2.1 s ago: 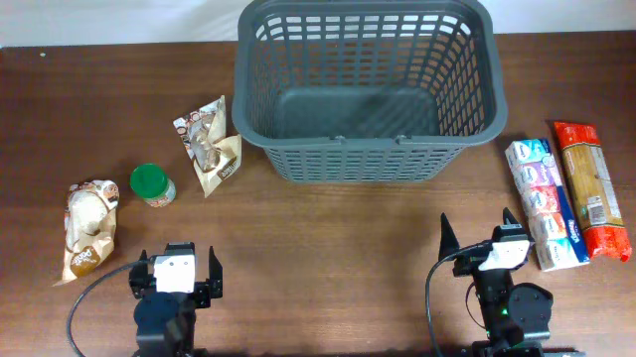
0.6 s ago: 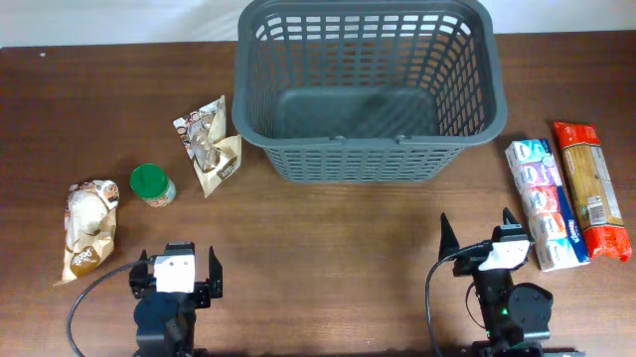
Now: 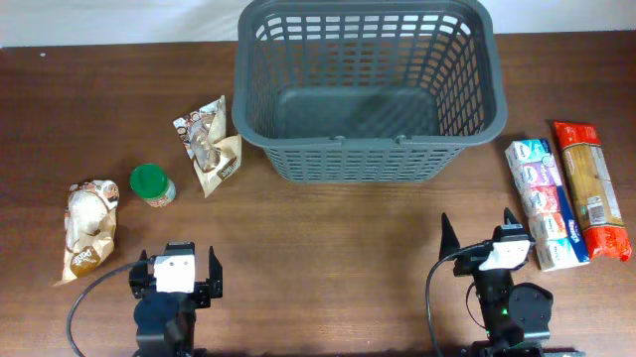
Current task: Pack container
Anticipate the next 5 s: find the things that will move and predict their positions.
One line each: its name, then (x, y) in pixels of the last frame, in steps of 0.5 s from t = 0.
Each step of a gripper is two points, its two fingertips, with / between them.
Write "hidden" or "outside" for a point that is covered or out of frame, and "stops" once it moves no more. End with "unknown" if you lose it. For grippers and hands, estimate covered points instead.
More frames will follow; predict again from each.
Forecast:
robot's right gripper: (447, 215)/(500, 210) (476, 201)/(534, 206) (549, 149)/(631, 156) (579, 153)/outside (555, 162)/(602, 168) (546, 168)/(587, 172) (546, 159)/(587, 164) (537, 173)/(584, 177) (527, 188)/(574, 190) (523, 190)/(569, 196) (518, 200)/(552, 208)

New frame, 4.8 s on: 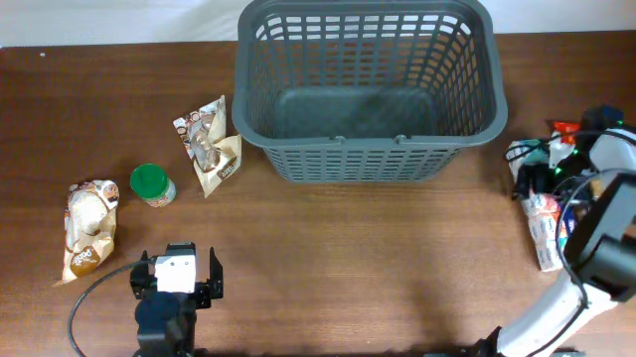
multicolour tissue multipack: (547, 204) (546, 203) (599, 124) (572, 51) (446, 47) (382, 96) (357, 123) (350, 133) (347, 140) (344, 147) (344, 147)
robot's right gripper: (514, 198)/(558, 207) (534, 201)/(540, 202) (582, 118)/(588, 120) outside (405, 39)/(411, 32) (358, 113)/(361, 107) (354, 137)/(367, 112) (346, 102)/(374, 65) (499, 36)/(569, 26) (615, 67)/outside (610, 162)/outside

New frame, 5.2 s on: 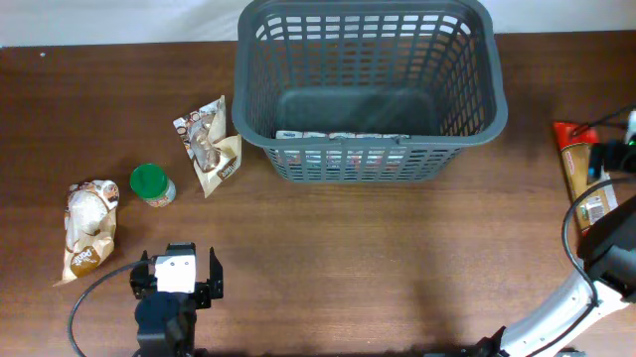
spaghetti packet with red ends: (591, 190) (591, 190) (592, 187) (593, 183) (594, 179) (611, 89) (514, 33) (405, 41) (382, 72) (374, 107) (364, 115)
robot's right gripper: (591, 182)/outside (576, 193)/(628, 200) (576, 189)/(626, 196) (574, 196)/(599, 200) (587, 191)/(590, 192) (604, 108)/(607, 109) (506, 4)/(510, 3) (398, 50)/(400, 47) (394, 84)/(395, 82) (382, 125)/(383, 123) (365, 129)/(382, 93)

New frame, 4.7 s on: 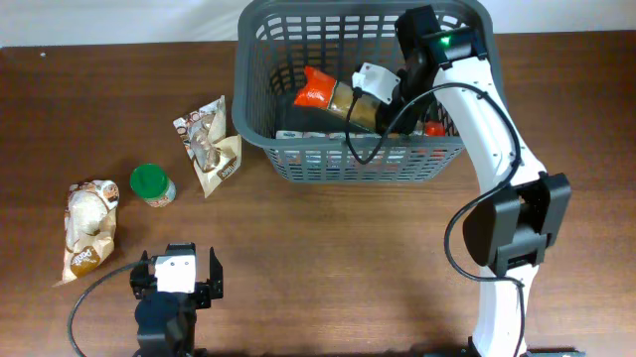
spaghetti packet with red ends: (370, 110) (360, 118) (354, 123) stops
robot's left gripper: (156, 253)/(210, 251) (156, 253)/(210, 251) (156, 253)/(210, 251) (156, 253)/(210, 251) (156, 253)/(210, 251) (156, 253)/(210, 251) (153, 245)/(208, 241) (143, 189)/(202, 188) (157, 178)/(211, 176) (137, 200)/(183, 185) (142, 182)/(185, 164)
robot's right gripper: (376, 130)/(383, 113) (363, 92)/(388, 51) (534, 17)/(609, 19) outside outside stops

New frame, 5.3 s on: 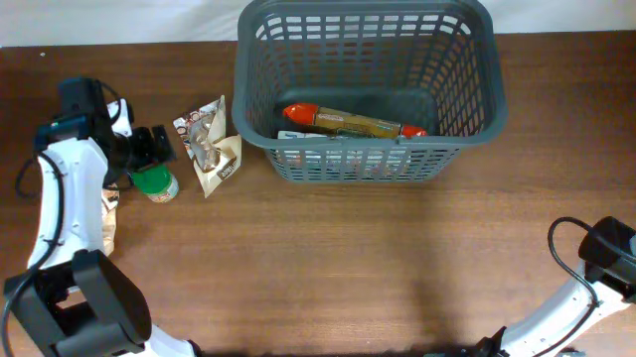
robot's left gripper: (127, 170)/(172, 152) (136, 190)/(179, 172) (140, 194)/(183, 176) (147, 189)/(176, 177) (147, 190)/(176, 178) (151, 193)/(176, 183) (151, 193)/(176, 183) (151, 193)/(176, 183) (152, 194)/(176, 184) (143, 198)/(185, 181) (145, 196)/(182, 181)

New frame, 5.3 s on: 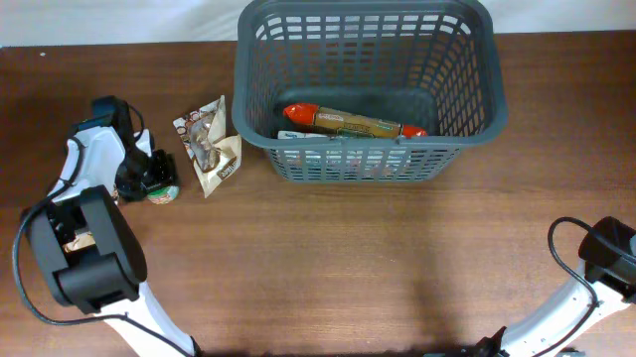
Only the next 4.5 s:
small jar with green lid: (158, 183) (149, 166) (140, 149) (218, 85) (296, 21) (334, 60) (322, 102) (320, 118) stops
robot's left gripper: (151, 195)/(178, 184) (153, 195)/(176, 186) (131, 154)/(157, 145) (147, 34)/(177, 33) (278, 3)/(308, 25) (319, 64)/(342, 77) (311, 100)/(333, 110) (301, 98)/(341, 115) (260, 30)/(314, 41) (174, 51)/(230, 38)

